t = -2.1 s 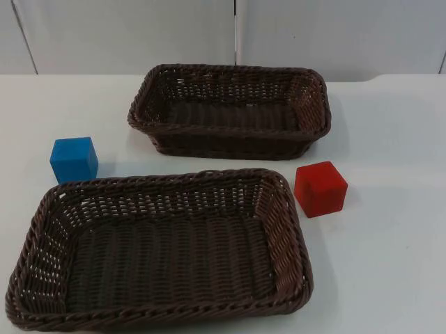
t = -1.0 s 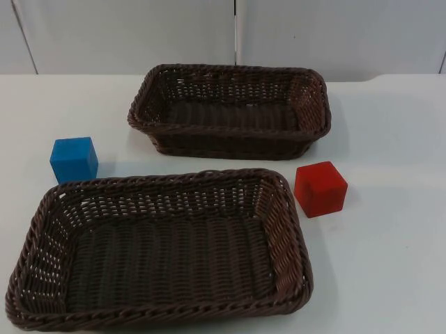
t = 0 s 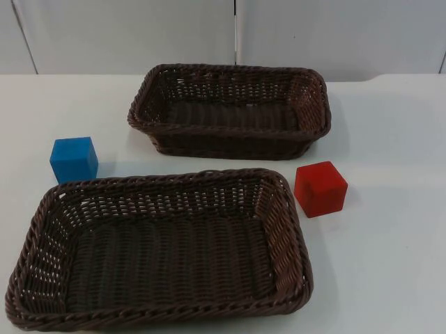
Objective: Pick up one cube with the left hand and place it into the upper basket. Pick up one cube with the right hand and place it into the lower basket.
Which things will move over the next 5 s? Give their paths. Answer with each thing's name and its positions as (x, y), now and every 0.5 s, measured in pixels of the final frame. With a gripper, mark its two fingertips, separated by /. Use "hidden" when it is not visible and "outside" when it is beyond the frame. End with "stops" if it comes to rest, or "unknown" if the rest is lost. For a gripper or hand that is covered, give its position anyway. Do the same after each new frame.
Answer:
blue cube: (74, 161) (74, 161) (74, 161) (74, 161) (74, 161) (74, 161) (74, 161) (73, 162) (71, 163) (45, 71) (37, 59)
robot's left gripper: outside outside outside (4, 33)/(74, 28) (37, 83)/(101, 81) (35, 110)/(97, 110) (42, 138)/(100, 136) (47, 160)/(103, 157) (59, 163)/(90, 161) (31, 68)/(66, 66) (21, 52)/(58, 50)

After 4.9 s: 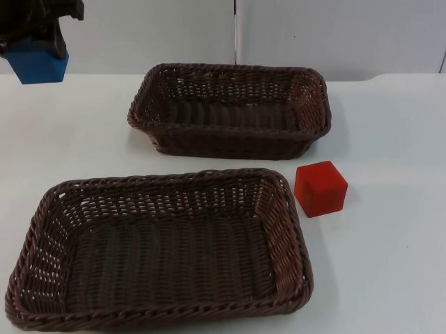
blue cube: (37, 59) (37, 60) (54, 46) (112, 43) (172, 61) (197, 97) (207, 111) stops
robot's left gripper: (21, 52)/(58, 50) (21, 52)/(58, 50) (37, 40)/(73, 37) (100, 38)/(132, 37) (169, 54)/(197, 53) (190, 91)/(217, 92) (199, 107)/(225, 108) (196, 91)/(241, 91) (190, 18)/(240, 15) outside outside

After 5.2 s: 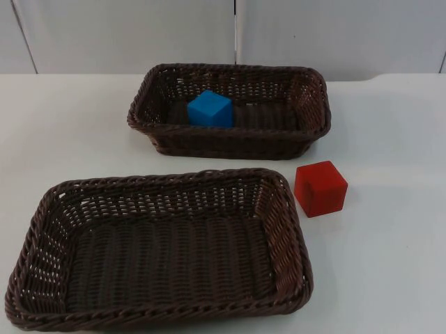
robot's left gripper: outside outside (31, 6)/(108, 14) outside/(49, 42) outside outside outside outside outside outside outside
robot's right gripper: outside outside outside outside outside outside outside outside outside outside (416, 142)/outside

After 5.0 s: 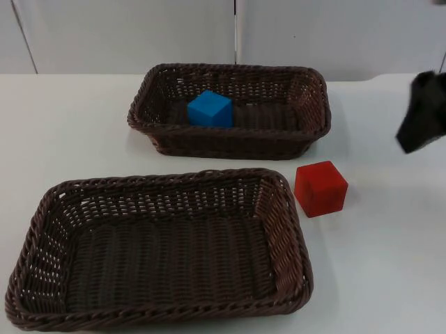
red cube: (321, 189) (321, 189) (321, 189) (321, 189) (325, 179) (344, 121) (362, 66) (365, 58) (370, 77) (284, 76) (198, 74)
robot's right gripper: (416, 142)/outside (334, 187)/(386, 165) (306, 198)/(355, 179) (296, 195)/(344, 177) (308, 191)/(334, 181) (329, 122)/(358, 112) (343, 56)/(375, 48) (342, 56)/(375, 49) (350, 81)/(383, 75) (333, 49)/(365, 43) (189, 57)/(216, 47)

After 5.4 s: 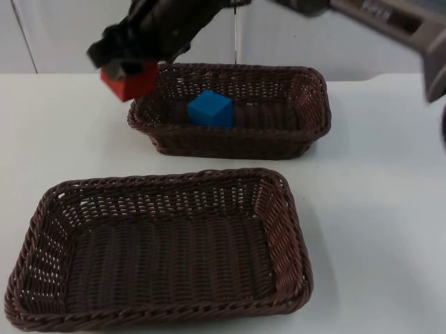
red cube: (130, 73) (119, 108) (91, 141) (114, 175) (152, 244) (155, 253) stops
robot's right gripper: (112, 73)/(138, 63) (106, 112)/(133, 99) (55, 146)/(84, 124) (98, 189)/(124, 163) (137, 255)/(160, 226) (140, 267)/(162, 238) (122, 236)/(159, 193) (122, 97)/(172, 55) outside (298, 52)/(343, 4) outside

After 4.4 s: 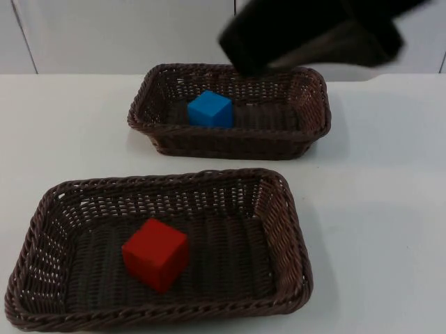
robot's right gripper: (265, 46)/(314, 1) outside outside outside outside outside outside outside outside outside outside

